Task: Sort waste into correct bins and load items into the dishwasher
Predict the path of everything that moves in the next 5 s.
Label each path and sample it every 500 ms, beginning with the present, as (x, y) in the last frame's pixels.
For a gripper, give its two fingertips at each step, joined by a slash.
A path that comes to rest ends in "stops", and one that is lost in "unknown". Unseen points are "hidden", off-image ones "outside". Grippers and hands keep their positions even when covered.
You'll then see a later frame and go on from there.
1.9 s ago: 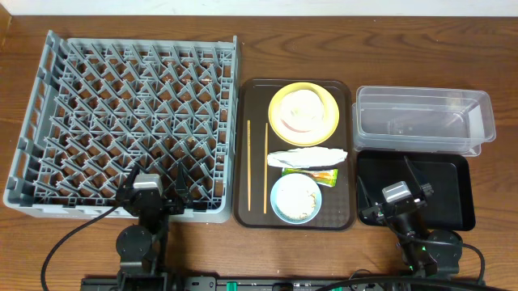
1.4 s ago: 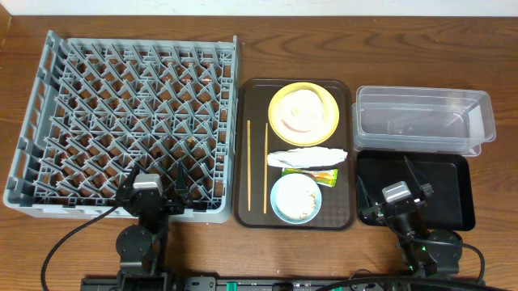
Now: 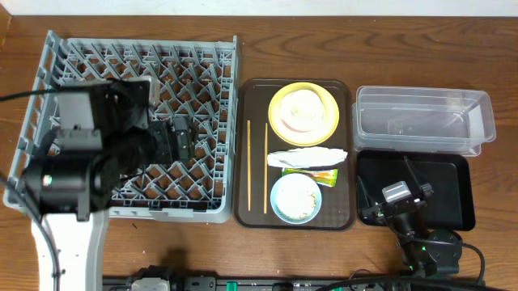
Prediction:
robot's left gripper: (156, 130)/(198, 129) (213, 167)/(228, 167) (256, 179)/(275, 184) (249, 172)/(273, 178) (246, 164)/(267, 168) (245, 169)/(257, 170) (249, 168)/(258, 169) (248, 165)/(256, 166) (246, 165)/(253, 165) (245, 167)/(252, 167) (251, 169)/(256, 169)

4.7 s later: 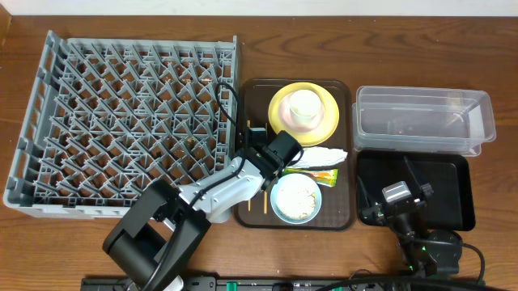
wooden chopstick: (249, 166) (253, 165) (243, 151) (225, 128) (214, 133) (214, 143) (216, 147) stops
robot's left gripper: (248, 168)/(252, 168) (252, 169)/(256, 169) (254, 166)/(255, 167) (224, 135)/(226, 135) (211, 138)/(213, 138) (208, 136)/(220, 137) (225, 133)/(238, 134) (258, 156)/(267, 157) (258, 158)/(266, 159) (266, 164)/(274, 165) (259, 165)/(268, 165)

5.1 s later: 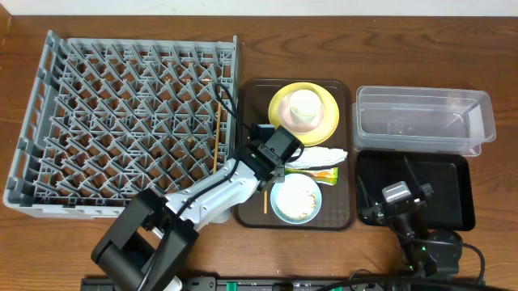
wooden chopstick: (265, 168) (264, 168) (263, 163) (259, 143) (233, 136) (219, 145) (214, 158) stops
robot's left gripper: (259, 165)/(268, 165) (260, 169)/(266, 169) (263, 169)/(265, 169) (251, 137)/(253, 137) (214, 131)/(216, 131) (211, 134)/(222, 135) (199, 124)/(221, 124) (173, 122)/(212, 120) stops
robot's right gripper: (359, 176)/(402, 158) (359, 176)/(402, 158) (359, 176)/(402, 158) (359, 176)/(402, 158) (359, 176)/(402, 158) (359, 176)/(402, 158) (358, 176)/(401, 158) (355, 177)/(399, 155) (358, 145)/(399, 128) (322, 160)/(340, 151) (275, 219)/(292, 204)

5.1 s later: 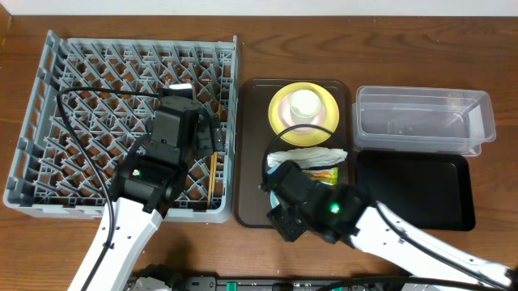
light blue bowl: (295, 198) (295, 198) (295, 198) (296, 198) (306, 194) (349, 175) (389, 168) (403, 170) (409, 176) (424, 171) (426, 169)
rice and food scraps: hidden hidden hidden hidden hidden hidden (390, 173) (406, 179) (412, 192) (420, 202) (420, 202)
robot's right gripper: (273, 220)/(291, 206) (276, 220)/(285, 212) (278, 223)/(285, 215) (284, 221)/(285, 219) (281, 213)/(281, 213) (312, 183)/(312, 183) (378, 158)/(378, 158) (400, 158)/(400, 158) (413, 168)/(413, 168) (432, 167)/(432, 167) (436, 165)/(436, 165)

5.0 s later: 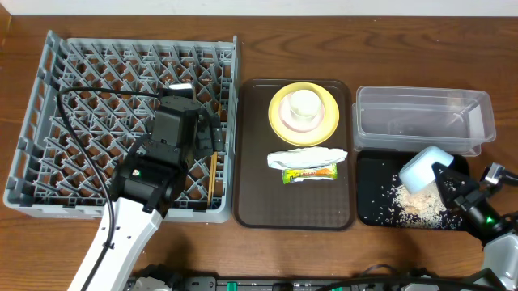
light blue bowl: (426, 169) (423, 170) (409, 162) (339, 154) (274, 184) (272, 189) (271, 194) stops
robot's right gripper: (436, 165)/(436, 165) (436, 165)/(436, 165) (423, 146)/(423, 146) (306, 167)/(306, 167) (263, 204)/(263, 204) (262, 223)/(274, 205) (296, 176)/(313, 152) (312, 183)/(325, 156) (316, 174)/(327, 152) (321, 172)/(321, 172) (321, 173)/(324, 163)

